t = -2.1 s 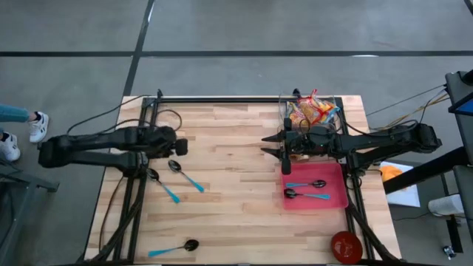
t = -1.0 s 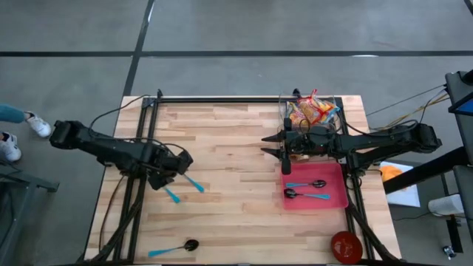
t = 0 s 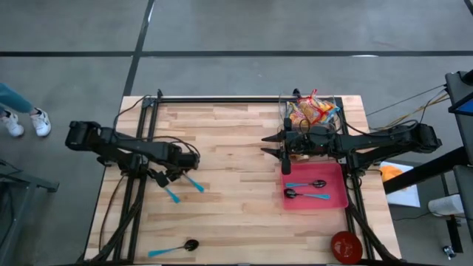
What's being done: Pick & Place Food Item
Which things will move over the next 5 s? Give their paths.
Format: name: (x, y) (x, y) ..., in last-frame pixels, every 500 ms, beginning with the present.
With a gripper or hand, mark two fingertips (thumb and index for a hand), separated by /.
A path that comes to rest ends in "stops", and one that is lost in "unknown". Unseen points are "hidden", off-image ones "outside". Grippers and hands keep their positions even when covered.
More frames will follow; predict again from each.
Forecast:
spoon with teal handle: (186, 176) (187, 177) (187, 177) (209, 163) (232, 168) (251, 181) (260, 188) stops
human hand: outside outside outside outside outside outside outside outside (81, 20)/(81, 25) (207, 48)/(204, 54) (347, 38)/(343, 43)
robot's left gripper: (180, 176)/(186, 172) (184, 173)/(185, 173) (186, 173)/(186, 172) (207, 159)/(207, 159) (233, 163)/(233, 163) (261, 179)/(262, 179) (261, 185)/(262, 185) (259, 184)/(260, 184) (259, 185)/(260, 184) (257, 185)/(262, 184) (253, 173)/(258, 173)

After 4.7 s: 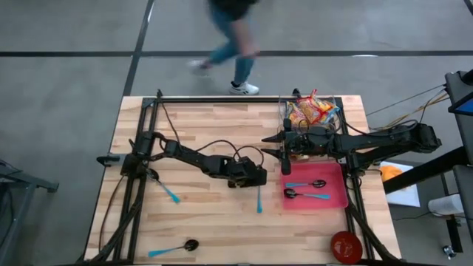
human hand: (258, 50)/(253, 56) (406, 30)/(402, 34) outside outside outside outside outside outside outside outside outside
robot's left gripper: (257, 184)/(262, 183) (244, 161)/(249, 162) (225, 149)/(229, 153) (210, 143)/(211, 148) (207, 141)/(210, 154) (207, 141)/(210, 155) (206, 142)/(209, 156) stops
robot's right gripper: (261, 149)/(261, 141) (261, 149)/(261, 141) (261, 149)/(261, 141) (261, 149)/(261, 141) (261, 149)/(261, 141) (261, 149)/(261, 141) (261, 149)/(261, 141) (262, 162)/(262, 156) (266, 161)/(269, 157) (256, 171)/(261, 167) (260, 179)/(265, 175)

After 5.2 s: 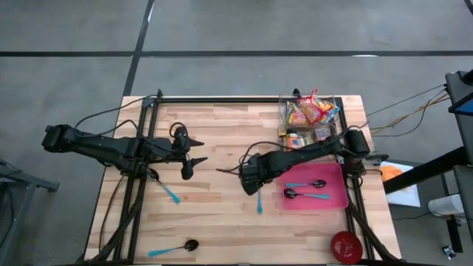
spoon with teal handle: (259, 189) (259, 189) (260, 189) (261, 189) (261, 187) (263, 184) (271, 178) (283, 174) (295, 181) (307, 188) (312, 192)
robot's right gripper: (259, 181)/(265, 177) (257, 185)/(263, 182) (257, 186)/(263, 183) (258, 186)/(264, 183) (262, 183)/(262, 183) (261, 182)/(262, 182) (254, 175)/(255, 175) (283, 167)/(283, 166) (307, 172)/(308, 171) (308, 185)/(308, 184) (306, 187)/(306, 186)

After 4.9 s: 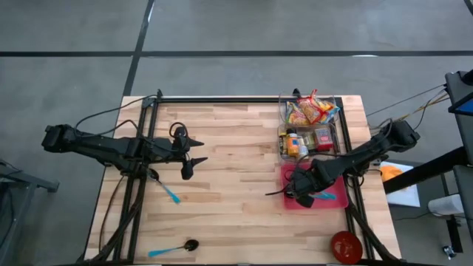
robot's right gripper: (306, 186)/(307, 186) (305, 186)/(306, 185) (305, 186)/(305, 185) (305, 186)/(305, 185) (310, 184)/(310, 183) (306, 186)/(307, 185) (305, 188)/(307, 185) (302, 191)/(308, 183) (302, 188)/(308, 180) (268, 179)/(272, 168) (247, 173)/(250, 162)

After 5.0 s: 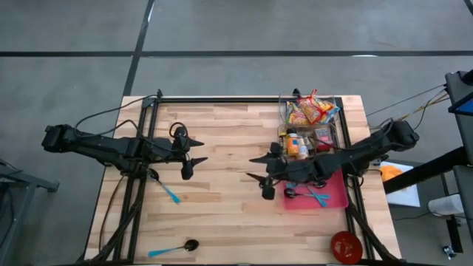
spoon with teal handle: (163, 185) (163, 185) (163, 185) (163, 185) (163, 185) (163, 185) (163, 185) (163, 185) (168, 184) (172, 182) (176, 181)
robot's left gripper: (204, 144)/(207, 158) (204, 144)/(207, 158) (205, 145)/(209, 157) (191, 156)/(198, 164) (165, 185)/(177, 185) (158, 188)/(171, 186) (159, 186)/(172, 184) (161, 185)/(172, 184) (167, 183)/(172, 183) (171, 180)/(175, 180) (173, 180)/(173, 180)

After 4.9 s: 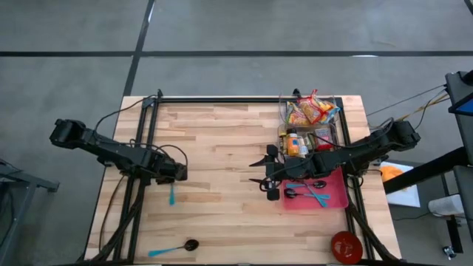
spoon with teal handle: (173, 182) (188, 176) (217, 180) (230, 190) (231, 193) (231, 193) (231, 193) (232, 192) (231, 193) (232, 189) (231, 189)
robot's left gripper: (173, 180)/(173, 180) (188, 175)/(188, 175) (217, 181)/(218, 181) (232, 192)/(232, 192) (231, 192)/(231, 192) (231, 191)/(232, 192) (231, 191)/(232, 191) (232, 191)/(232, 191) (232, 194)/(232, 194) (232, 189)/(233, 189) (226, 186)/(235, 193)

